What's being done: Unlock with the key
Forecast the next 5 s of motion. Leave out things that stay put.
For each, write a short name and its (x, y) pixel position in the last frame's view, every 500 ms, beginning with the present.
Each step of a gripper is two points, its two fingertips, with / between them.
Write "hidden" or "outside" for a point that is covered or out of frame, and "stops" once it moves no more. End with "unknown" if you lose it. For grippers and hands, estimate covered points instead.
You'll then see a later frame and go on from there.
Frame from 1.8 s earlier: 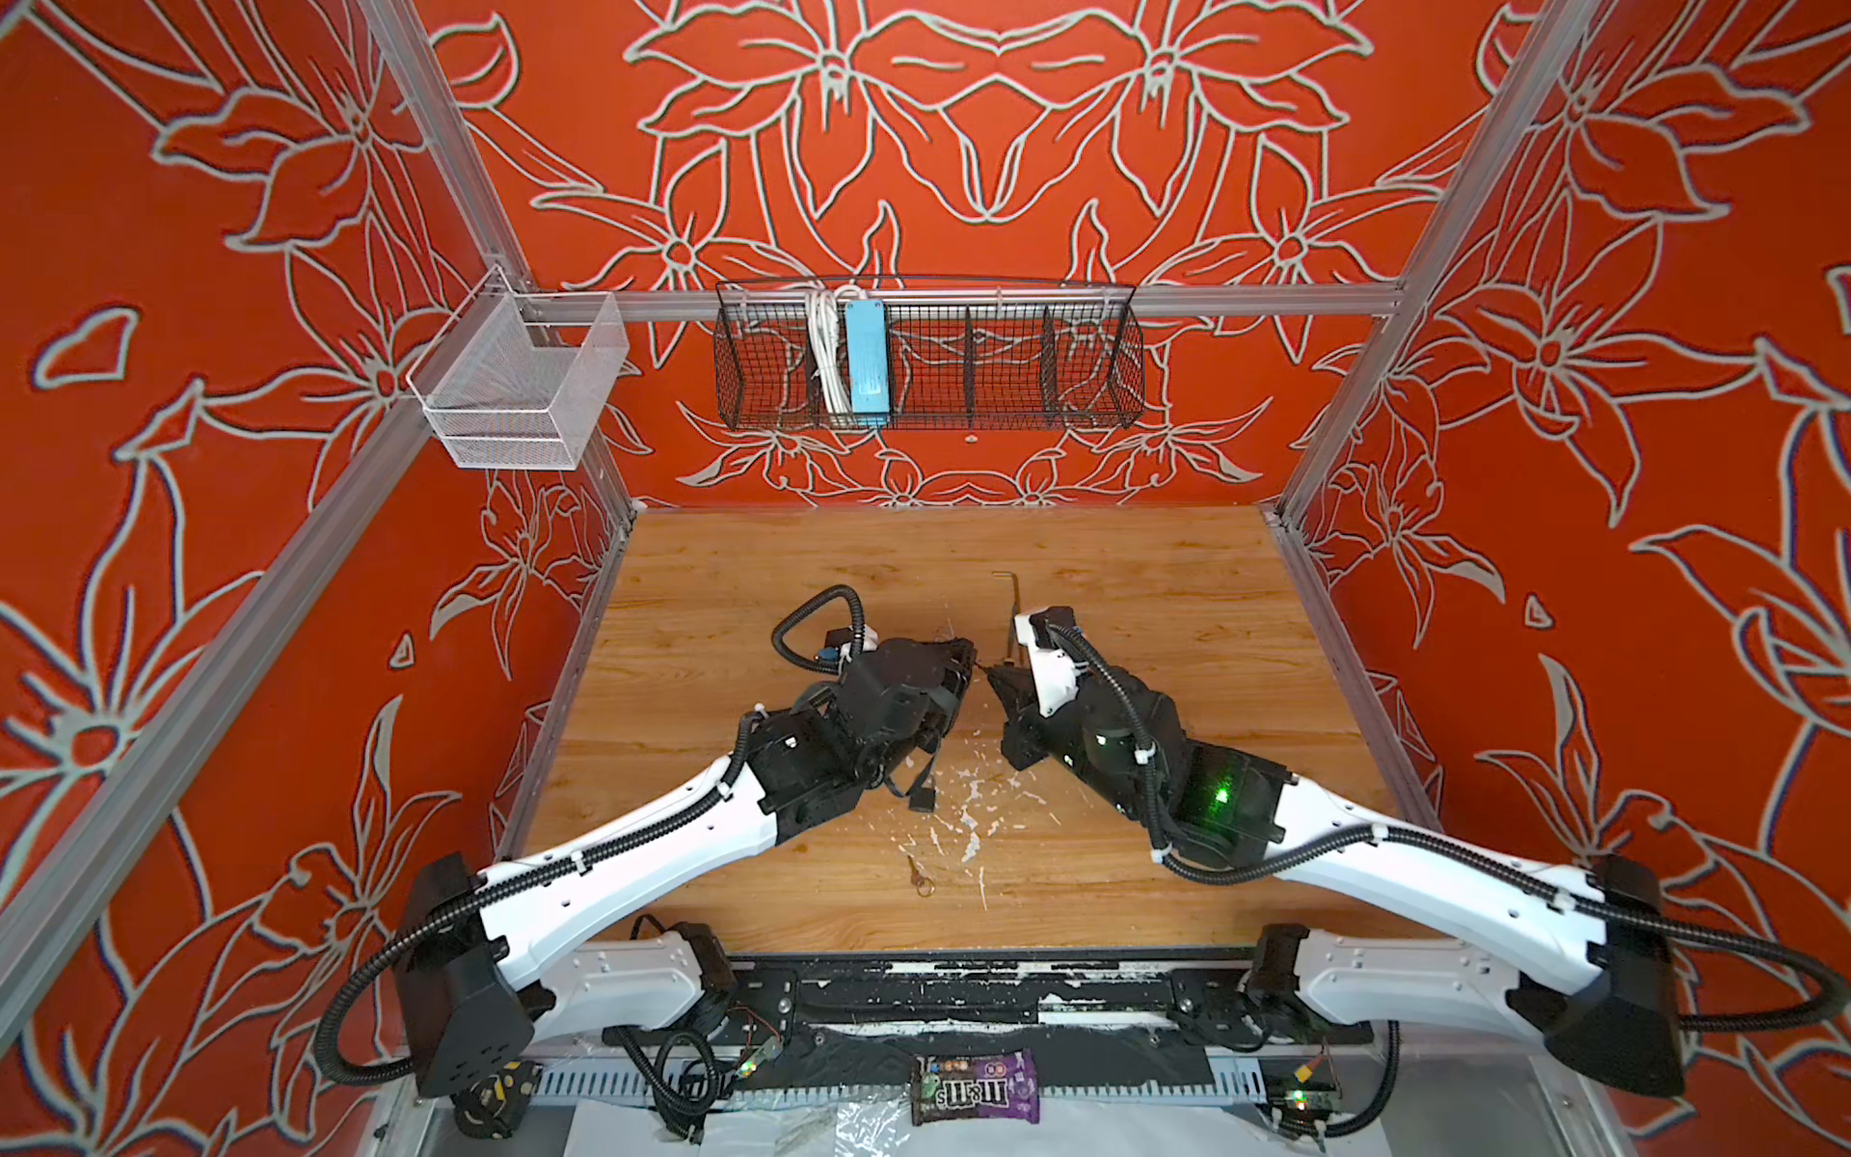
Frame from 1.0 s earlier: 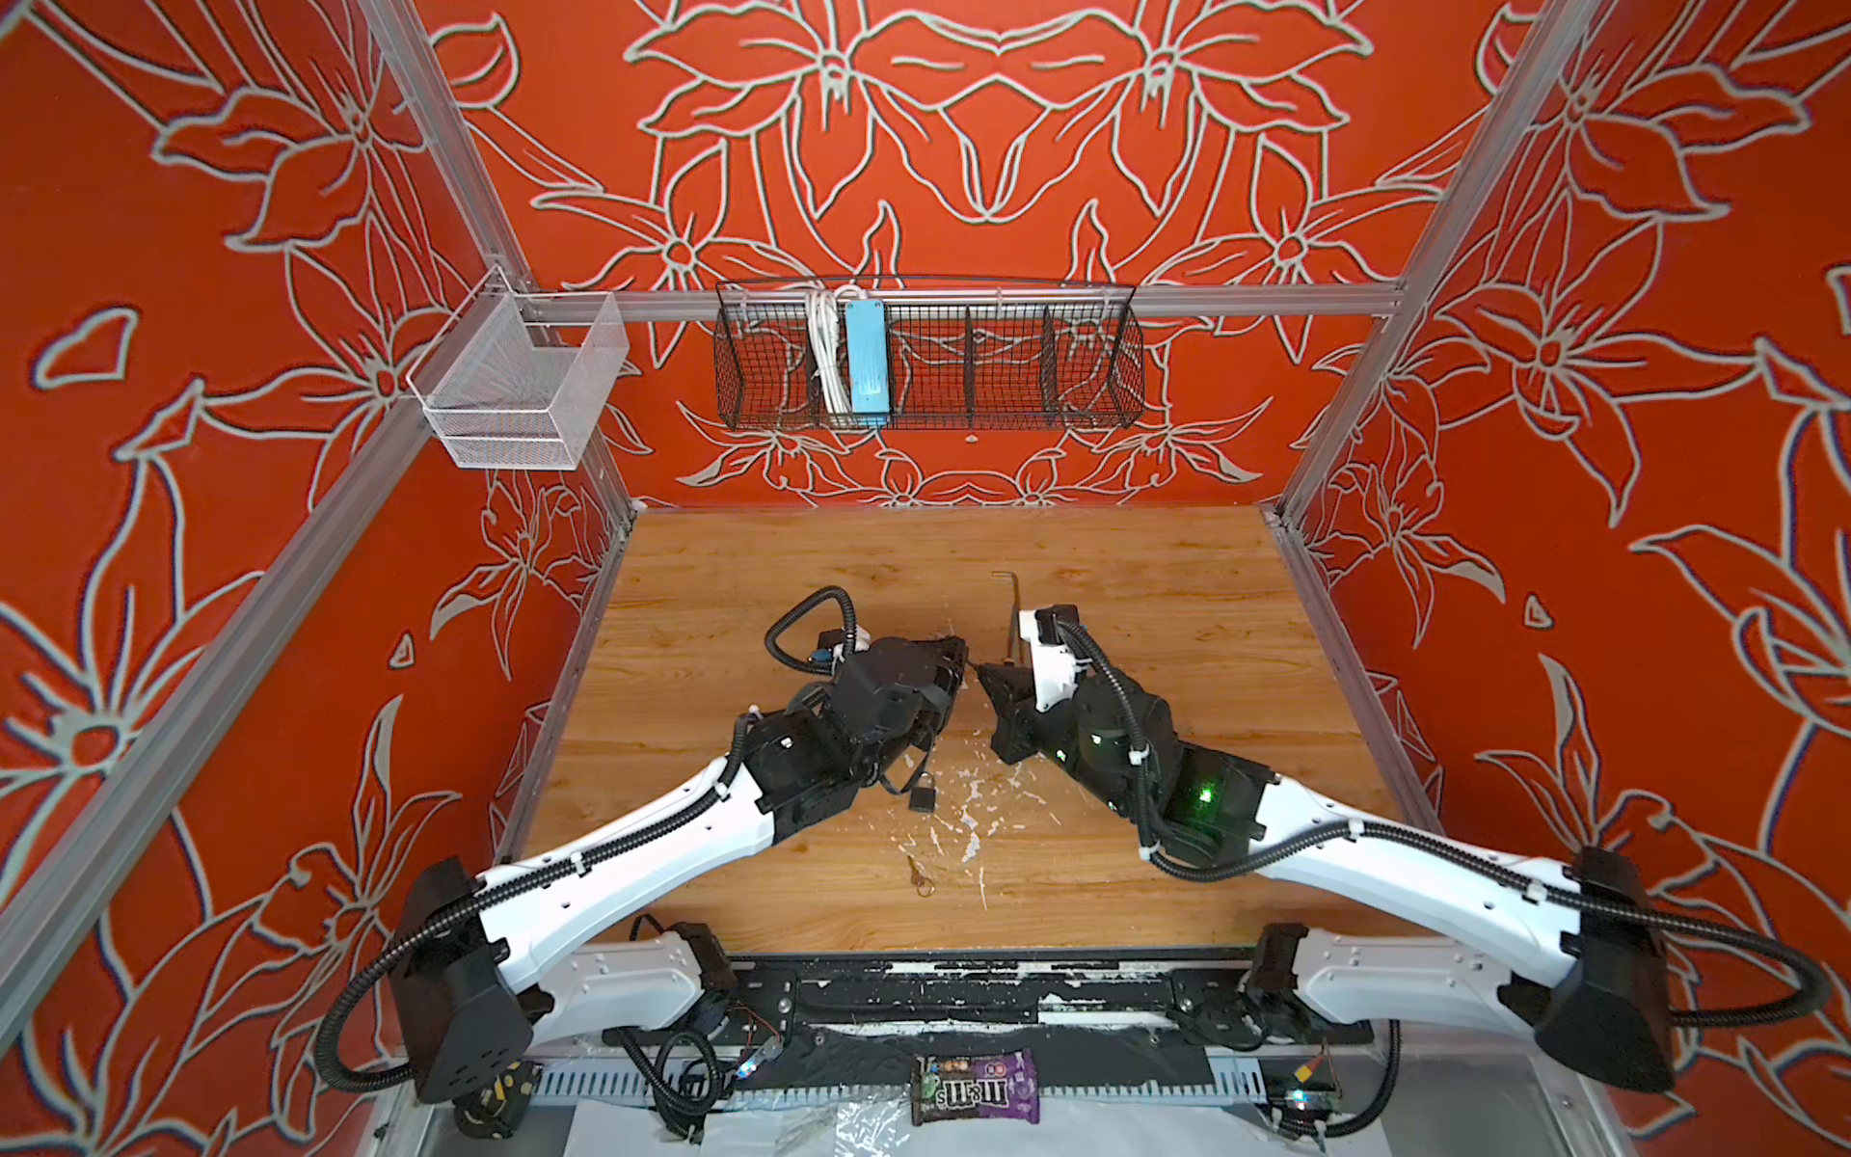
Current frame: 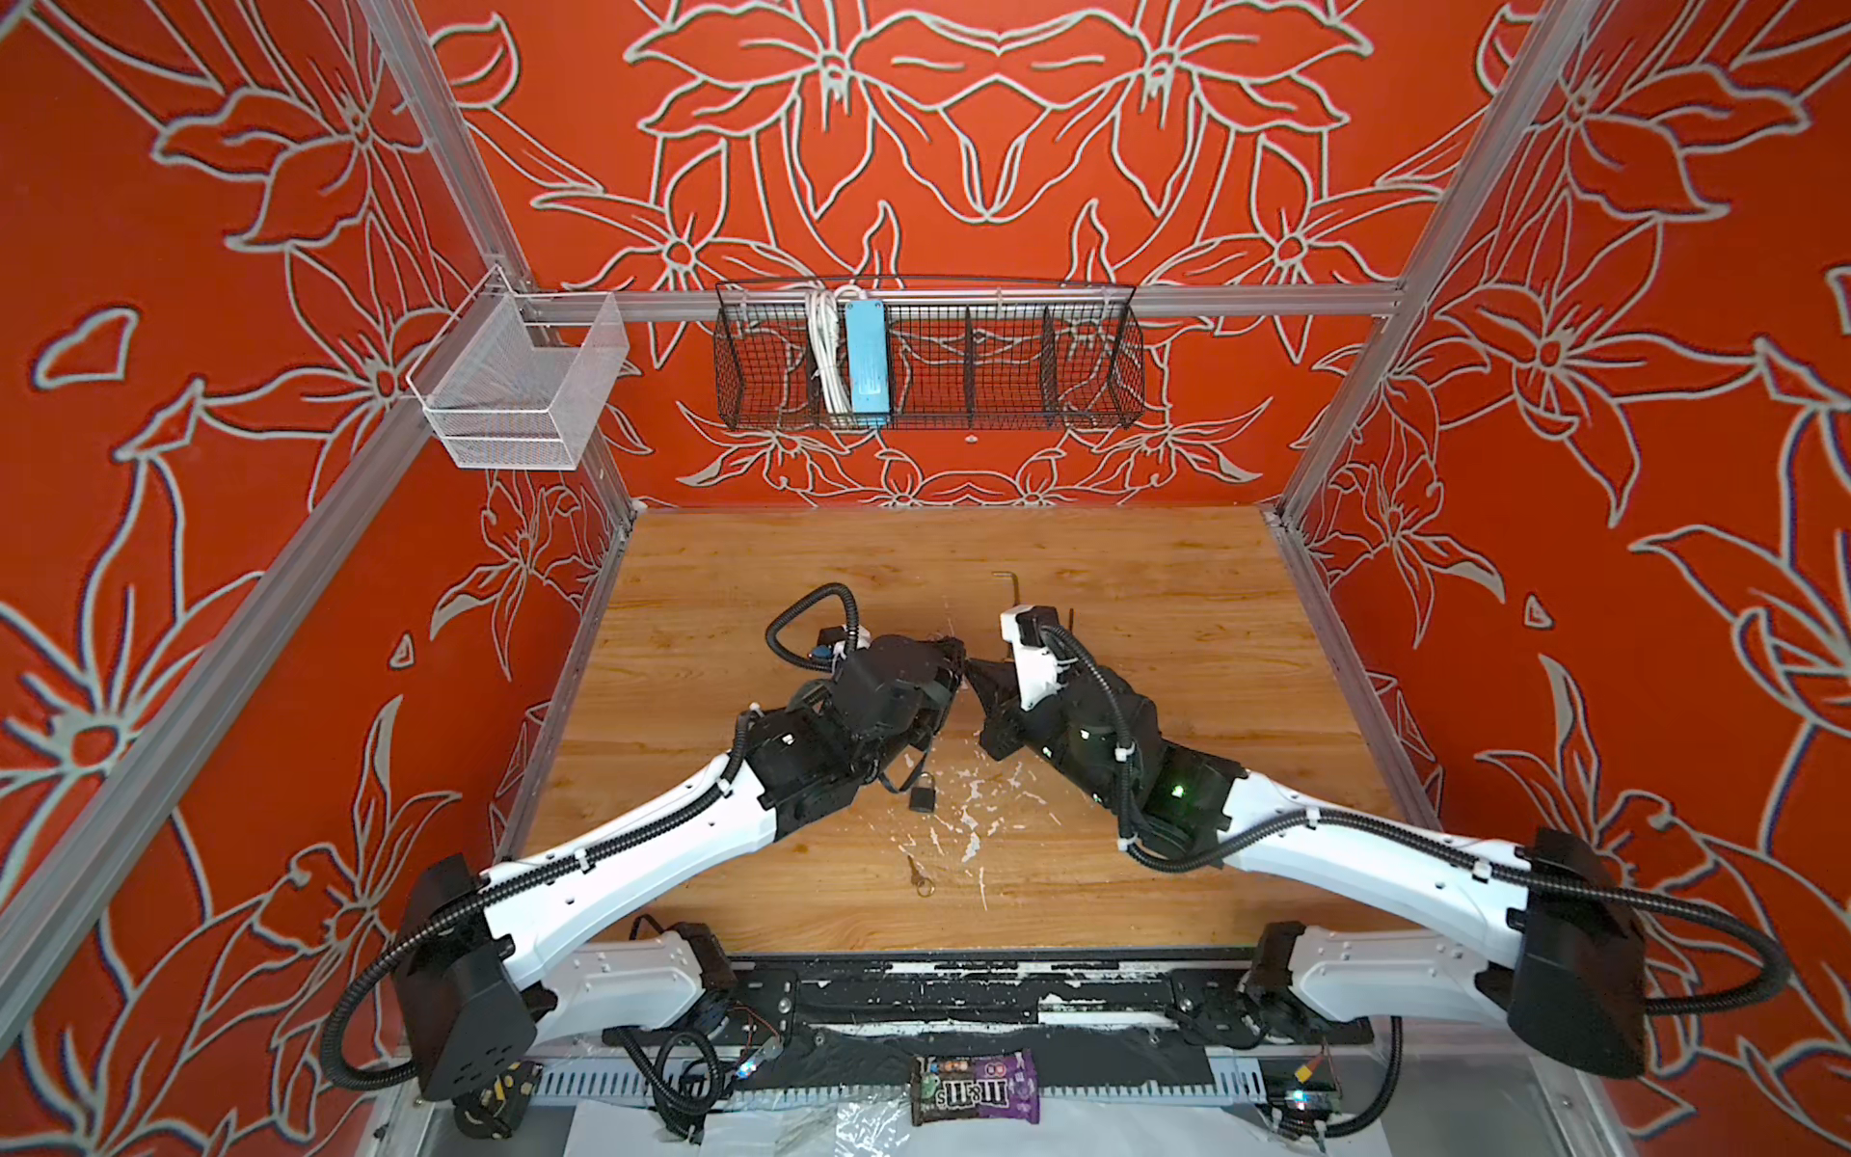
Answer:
black padlock: (952, 651) (957, 645) (962, 653) (961, 661) (925, 674) (924, 692) (931, 698) (931, 700) (923, 692) hidden hidden
robot's left gripper: (958, 669)/(965, 649) (966, 662)/(973, 641) (975, 665)/(981, 644) (967, 677)/(975, 657) (910, 679)/(925, 663) (915, 697)/(937, 706) (921, 699)/(942, 712) (916, 700)/(937, 714) (902, 698)/(924, 708) (846, 707)/(868, 704) (839, 703)/(860, 698)
robot's right gripper: (962, 669)/(962, 668) (972, 660)/(973, 660) (981, 662)/(982, 662) (980, 671)/(986, 672) (981, 671)/(1009, 669) (973, 666)/(1005, 658) (940, 670)/(972, 661) (936, 664)/(970, 652) (973, 689)/(1007, 673) (1003, 776)/(1035, 760) (973, 797)/(1005, 780)

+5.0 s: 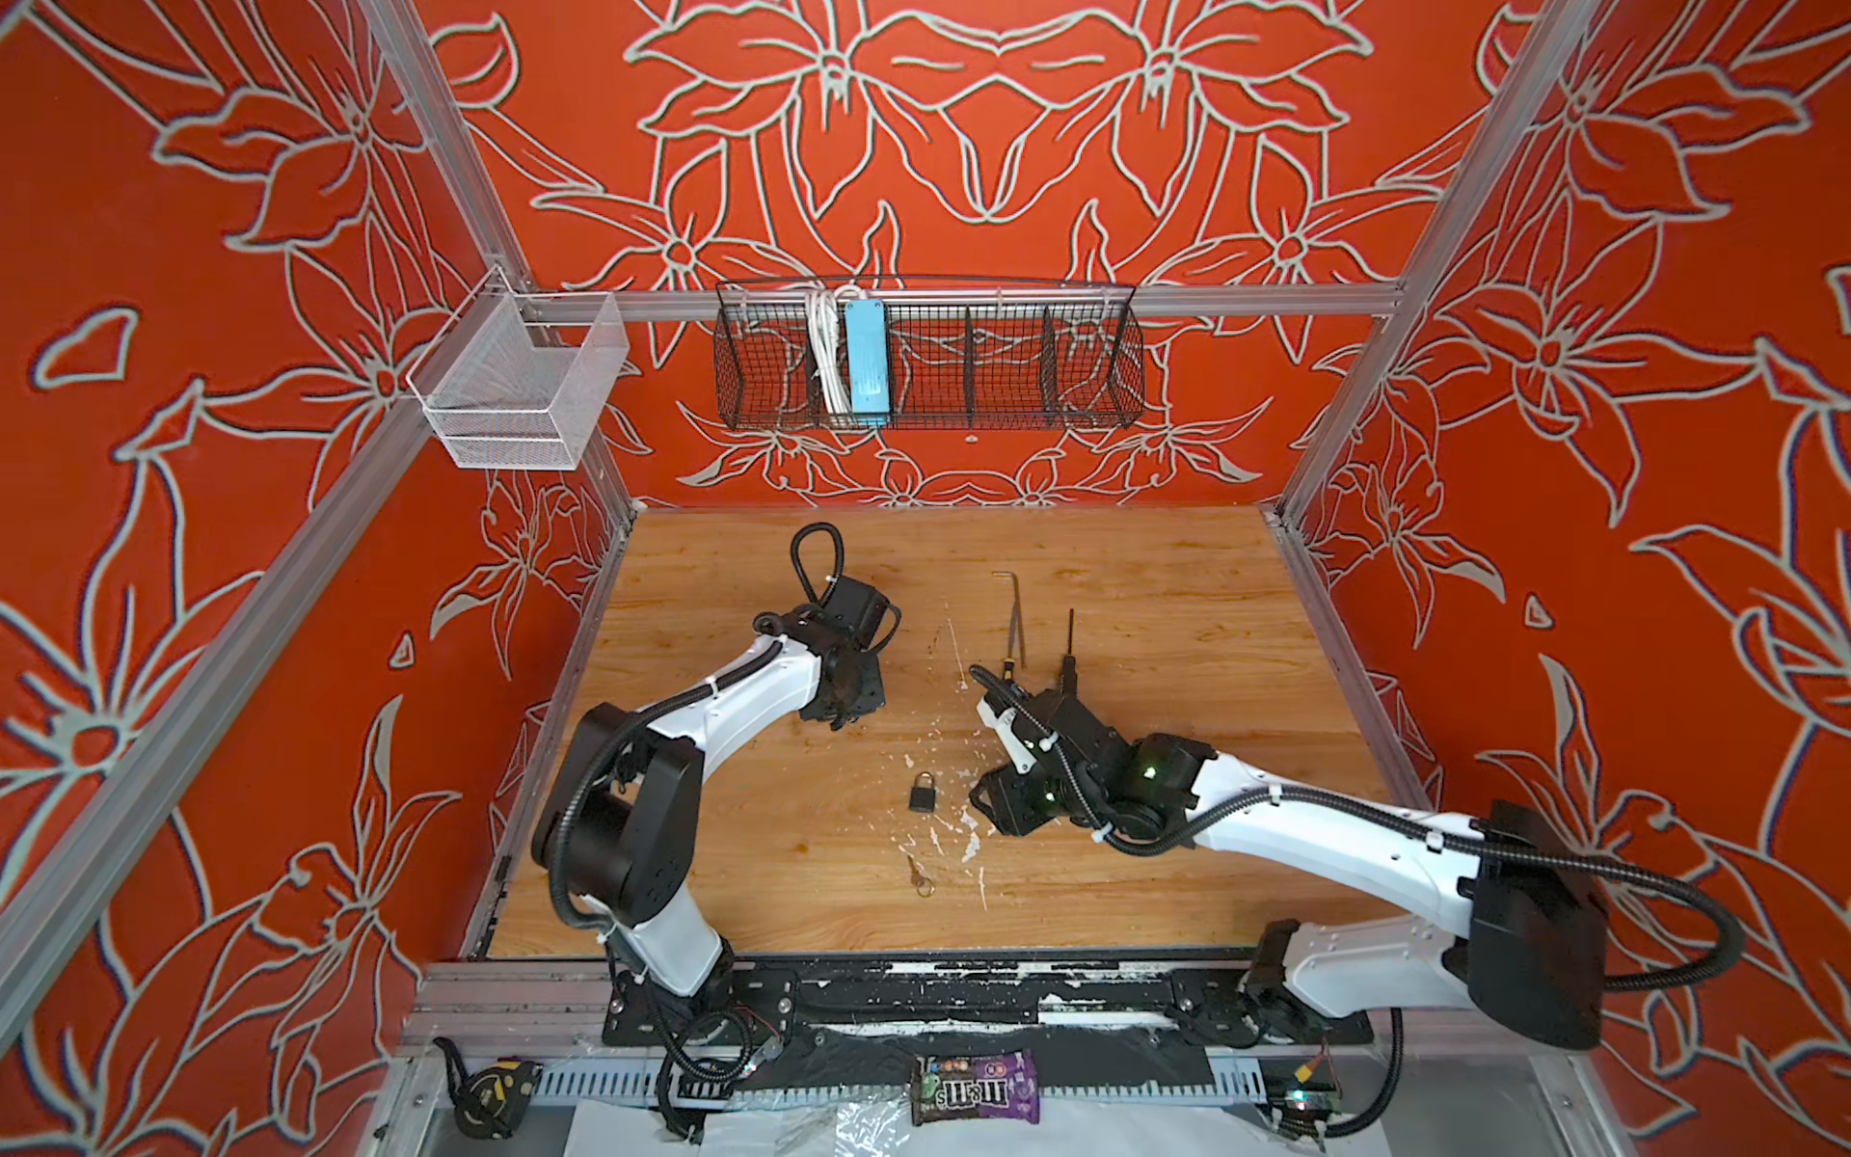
robot's left gripper: (839, 703)/(860, 698) (844, 715)/(863, 712) (837, 725)/(883, 713) (813, 725)/(874, 698) (795, 763)/(857, 730) (772, 799)/(831, 760) (765, 808)/(821, 764) (764, 816)/(820, 770) (769, 814)/(823, 767) (792, 796)/(841, 752) (853, 760)/(889, 732)
robot's right gripper: (973, 797)/(1005, 780) (966, 787)/(998, 773) (969, 785)/(1000, 771) (960, 783)/(992, 768) (938, 858)/(970, 837) (921, 885)/(947, 869) (919, 893)/(939, 880) (915, 890)/(921, 886) (926, 879)/(927, 878) (950, 839)/(951, 838) (968, 795)/(968, 795)

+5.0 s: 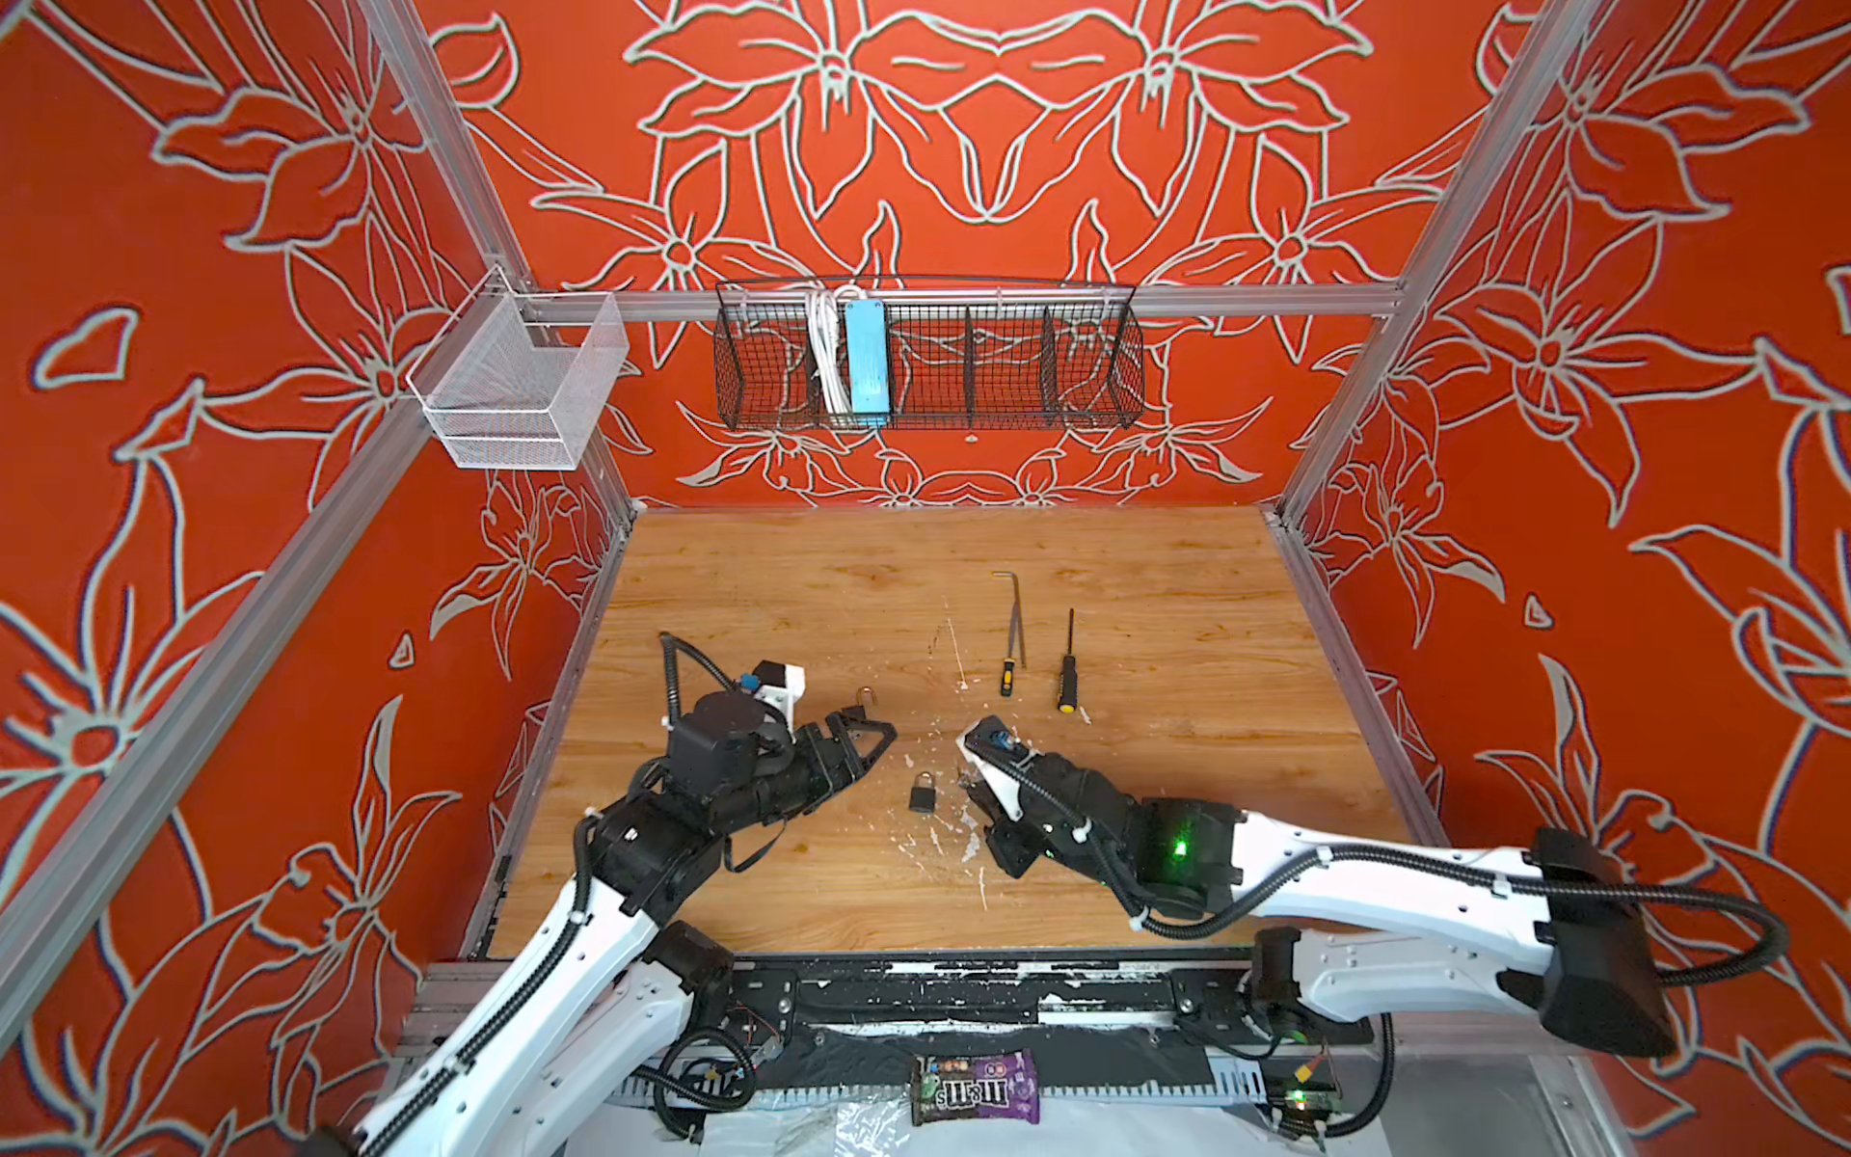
small silver key with ring: hidden (963, 778) (954, 775) (952, 775) (946, 778) hidden hidden hidden hidden (937, 729) (945, 708)
robot's left gripper: (859, 760)/(895, 734) (924, 744)/(960, 724) (938, 745)/(955, 735) (944, 739)/(946, 738) (931, 737)/(933, 736) (913, 730)/(914, 729) (908, 726)/(910, 724) (907, 724)/(908, 722) (908, 723)/(909, 721) (883, 711)/(909, 677) (900, 682)/(927, 668)
robot's right gripper: (969, 792)/(970, 791) (971, 779)/(972, 779) (961, 776)/(962, 776) (960, 779)/(960, 778) (952, 781)/(975, 759) (945, 768)/(968, 737) (917, 761)/(929, 743) (917, 749)/(922, 742) (923, 738)/(923, 737) (933, 740)/(934, 739) (950, 714)/(951, 713)

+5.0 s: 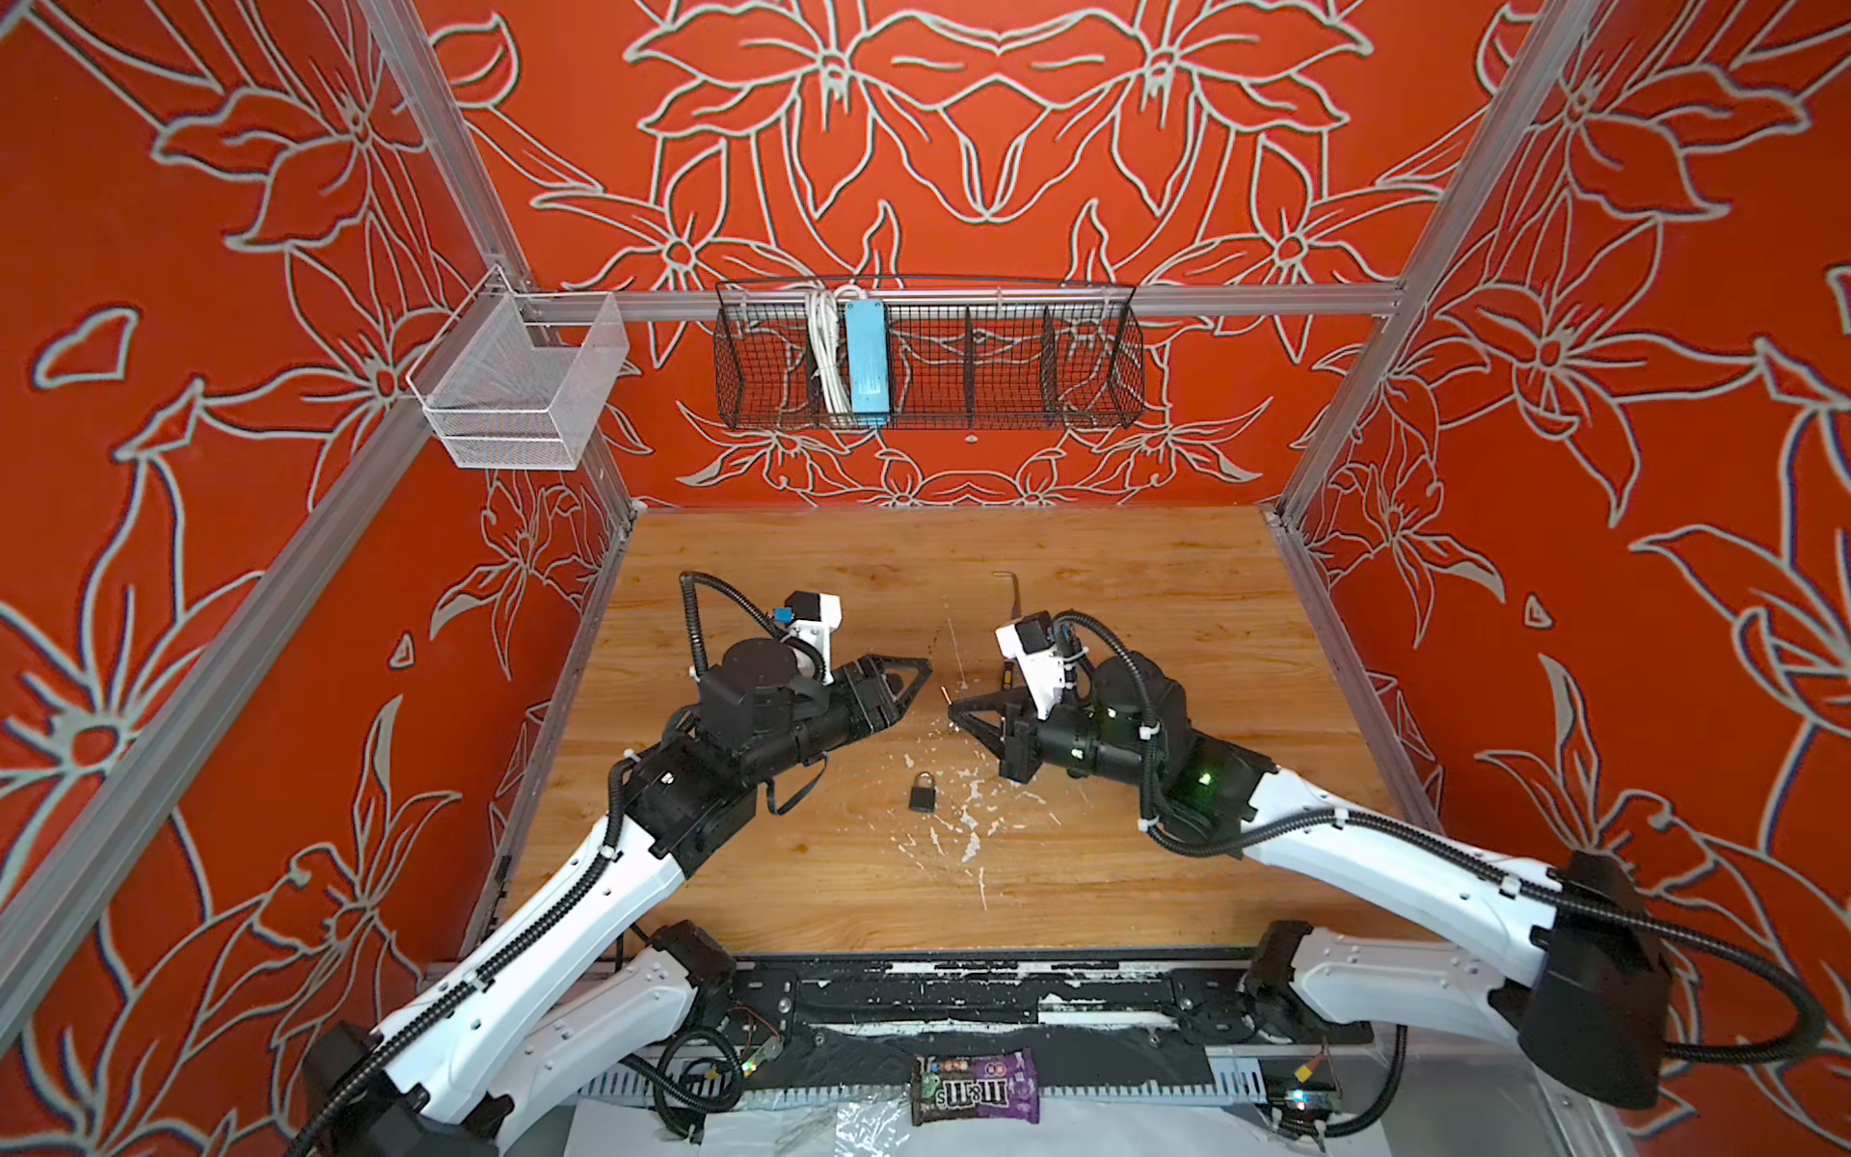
small silver key with ring: (946, 706) (943, 697) (943, 697) (943, 694) (946, 688) (941, 684) (940, 683) (943, 680) (952, 686) (985, 726) (1018, 767)
robot's left gripper: (903, 681)/(929, 668) (936, 676)/(952, 670) (952, 671)/(957, 669) (954, 668)/(956, 667) (951, 655)/(953, 655) (955, 654)/(957, 653) (954, 653)/(956, 652) (953, 648)/(955, 647) (937, 653)/(963, 642) (904, 723)/(960, 706) (889, 791)/(952, 786)
robot's right gripper: (950, 712)/(950, 712) (942, 692)/(942, 692) (942, 694)/(943, 694) (945, 693)/(949, 691) (951, 696)/(959, 695) (942, 684)/(947, 685) (944, 682)/(946, 683) (944, 682)/(945, 682) (954, 691)/(954, 691) (1002, 735)/(1003, 735) (1024, 769)/(1025, 769)

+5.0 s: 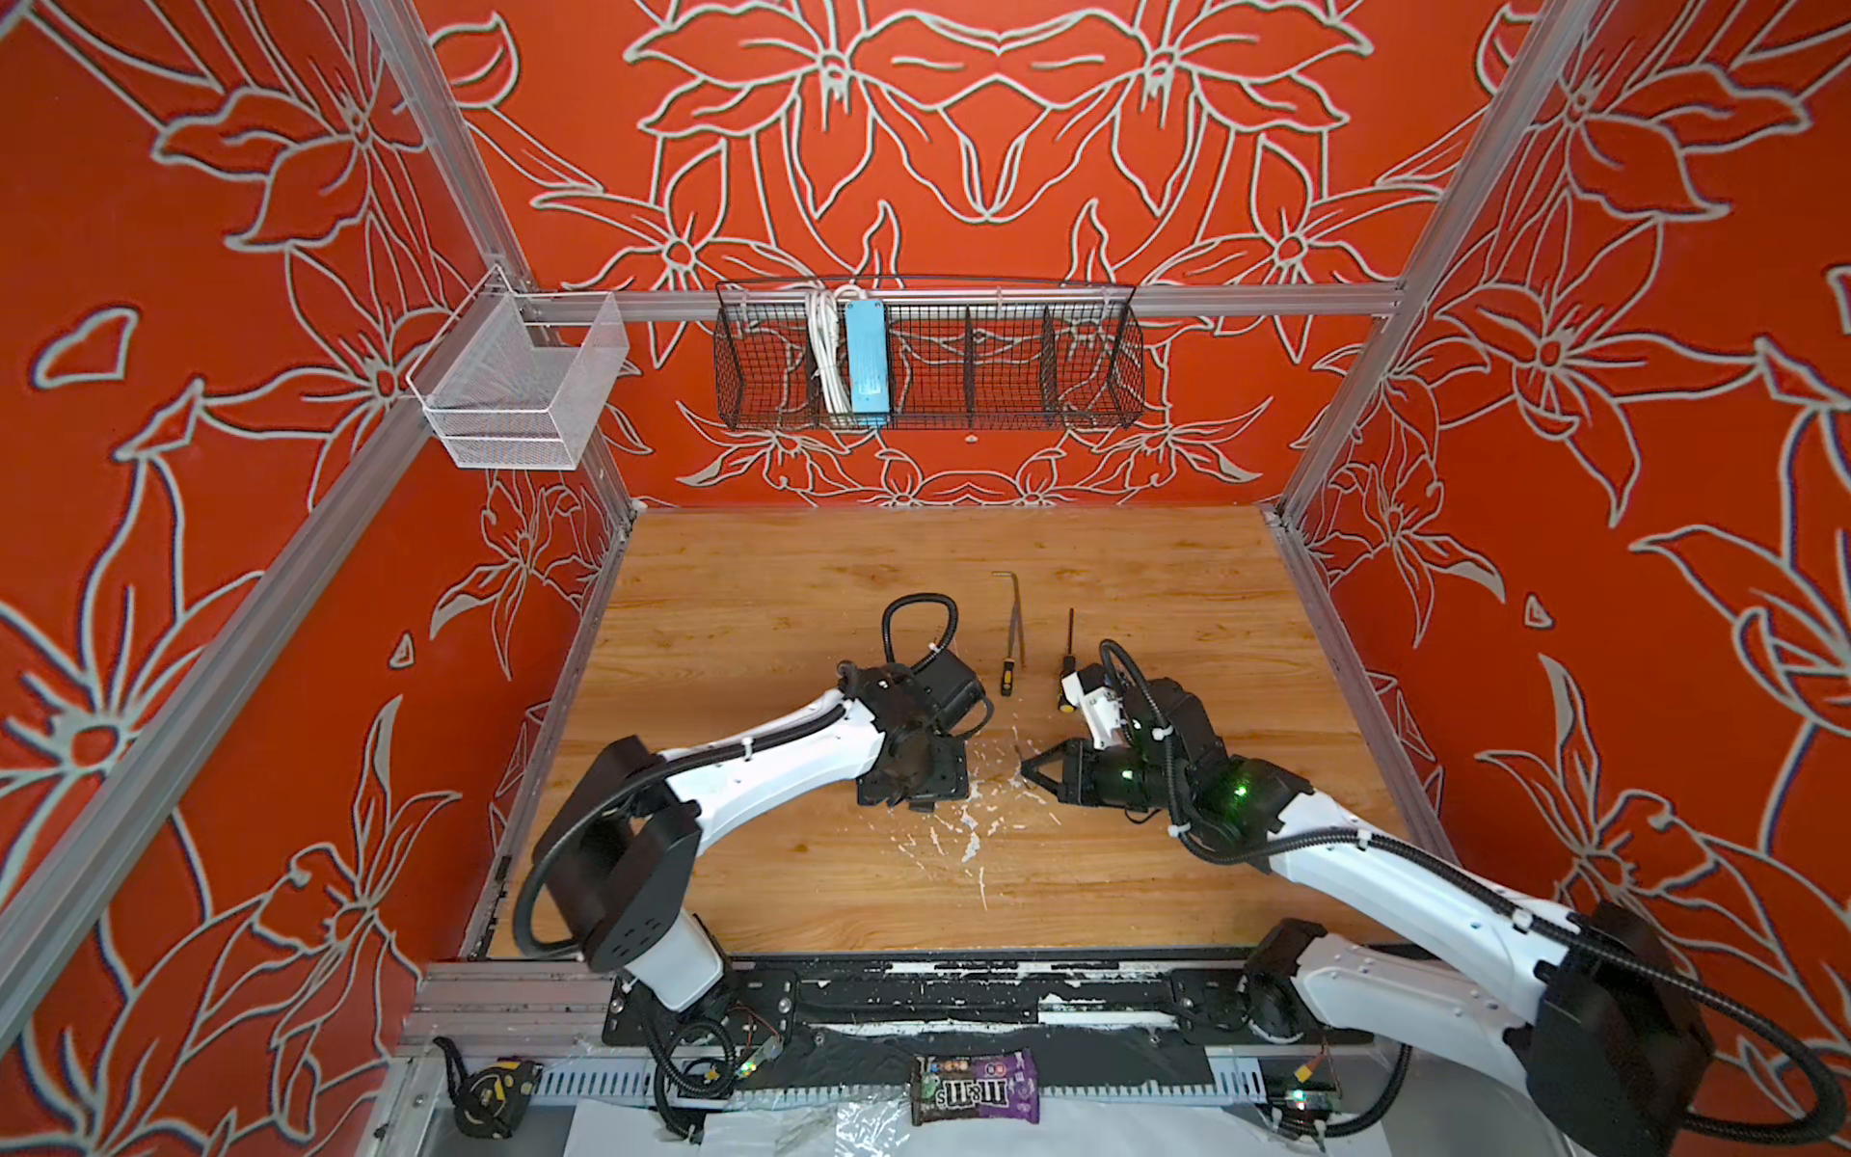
small silver key with ring: (1018, 767) (1024, 769) (1022, 769) (1021, 769) (1012, 777) (1003, 785) (968, 788) (958, 772) (960, 766) stops
robot's left gripper: (889, 791)/(952, 786) (899, 799)/(950, 797) (911, 806)/(945, 804) (915, 807)/(938, 805) (914, 806)/(937, 803) (941, 758)/(962, 749) (942, 755)/(962, 741) stops
robot's right gripper: (1024, 769)/(1025, 769) (1031, 775)/(1032, 776) (1030, 772)/(1032, 772) (1028, 772)/(1029, 773) (1030, 778)/(1031, 778) (1014, 784)/(1015, 784) (974, 792)/(976, 792) (963, 774)/(965, 774) (965, 767)/(966, 767) stops

